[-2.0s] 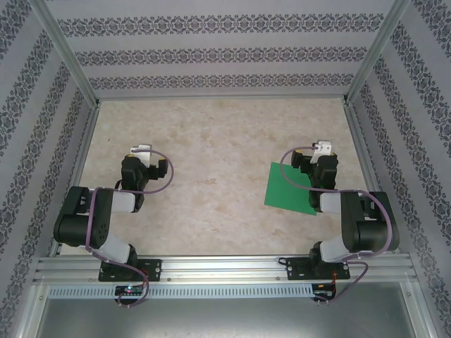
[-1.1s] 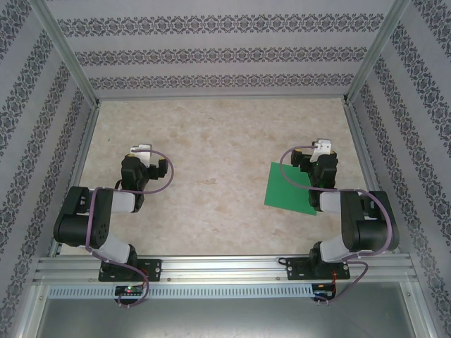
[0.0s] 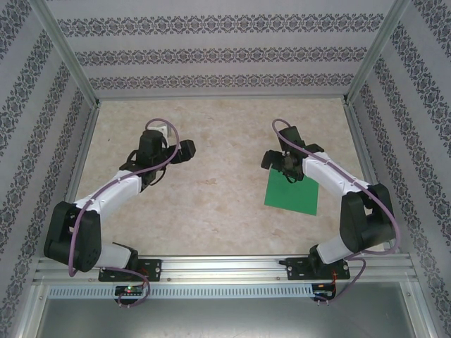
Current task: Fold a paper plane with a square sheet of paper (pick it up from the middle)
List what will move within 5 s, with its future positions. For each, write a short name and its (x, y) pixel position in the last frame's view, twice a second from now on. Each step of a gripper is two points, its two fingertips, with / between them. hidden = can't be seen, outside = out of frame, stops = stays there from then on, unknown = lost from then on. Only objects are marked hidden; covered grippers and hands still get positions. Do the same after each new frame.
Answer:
green sheet of paper: (292, 188) (292, 188) (268, 185) (257, 186) (254, 186) (250, 185) (249, 184) stops
robot's left gripper: (169, 150)/(191, 145) (170, 156)/(192, 152) (169, 156)/(191, 152) (168, 162)/(190, 158) (179, 164)/(199, 161) (177, 163)/(198, 160) (182, 163)/(203, 161) (191, 163)/(211, 163) stops
robot's right gripper: (267, 164)/(290, 173) (262, 177)/(283, 184) (237, 179)/(258, 183) (223, 178)/(245, 176) (245, 177)/(266, 181) (230, 180)/(250, 179) (240, 173)/(262, 176) (235, 179)/(258, 182) (234, 180)/(257, 184) (236, 180)/(256, 183) (238, 179)/(248, 180)

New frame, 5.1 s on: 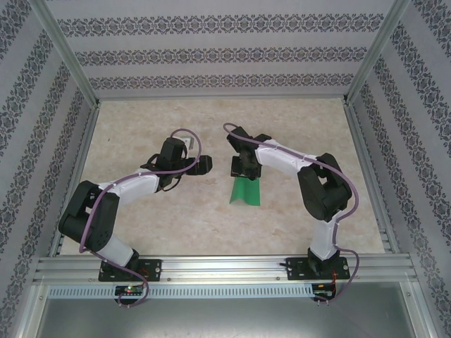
green sheet of paper: (247, 182) (221, 165) (229, 174) (237, 177) stops
robot's left gripper: (188, 162)/(209, 162) (179, 156)/(201, 155) (183, 159)/(205, 158) (189, 159)/(209, 159) (198, 162)/(217, 163) (204, 163)/(219, 163) (212, 165)/(220, 164) (215, 167)/(221, 166) (221, 168)/(223, 168) (223, 171)/(224, 171) (230, 174)/(230, 174)
robot's right gripper: (236, 175)/(246, 177) (218, 160)/(226, 164) (228, 168)/(239, 175) (238, 172)/(252, 178) (241, 175)/(258, 182) stops

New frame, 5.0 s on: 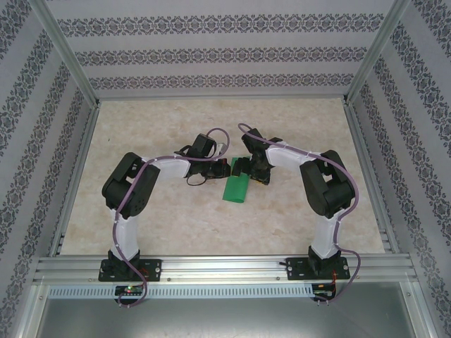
robot's left gripper: (230, 174)/(230, 174) (229, 175)/(230, 175) (229, 176)/(229, 176) (229, 176)/(229, 176) (228, 177)/(229, 177) (224, 172)/(226, 172) (222, 167)/(225, 166) (221, 167)/(224, 167) (221, 167)/(224, 167) (223, 169)/(225, 169) (232, 173)/(232, 173)

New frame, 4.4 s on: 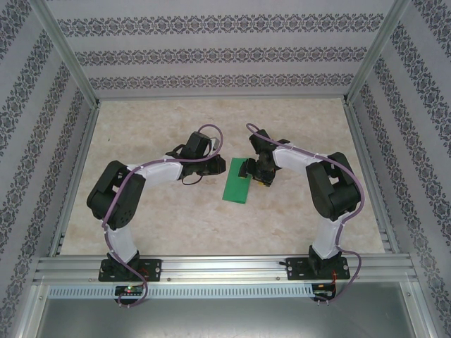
robot's left gripper: (222, 168)/(225, 168) (231, 171)/(232, 171) (232, 175)/(232, 175) (232, 178)/(232, 178) (228, 173)/(229, 173) (228, 168)/(229, 168) (228, 169)/(229, 169) (229, 170)/(229, 170) (232, 173)/(233, 173) (232, 177)/(233, 177) (232, 178)/(233, 178)

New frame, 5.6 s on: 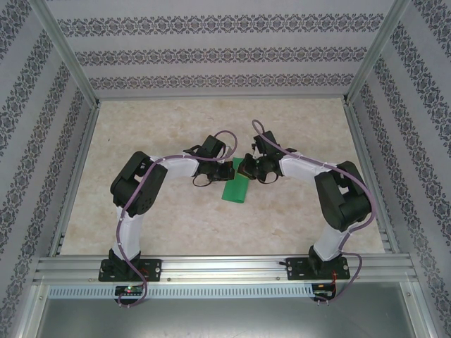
robot's right gripper: (238, 173)/(239, 173) (244, 183)/(245, 183) (242, 179)/(243, 180) (243, 188)/(244, 189) (240, 194)/(241, 195) (241, 193)/(243, 194) (241, 201)/(242, 201) (242, 202)/(243, 202) (243, 175)/(244, 176) (246, 181)/(248, 182) (248, 173)/(249, 174)

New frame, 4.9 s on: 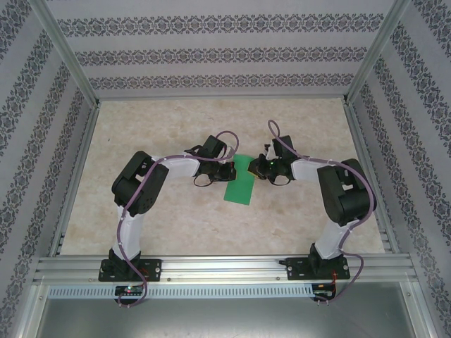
robot's right gripper: (247, 170)/(248, 171) (248, 171)/(249, 172) (248, 169)/(249, 170) (250, 163)/(252, 164) (251, 164)/(252, 165) (254, 158)/(255, 159) (254, 161)/(256, 163) (253, 162)/(254, 164) (251, 162)/(253, 164) (248, 178)/(249, 179) (244, 188)/(245, 190)

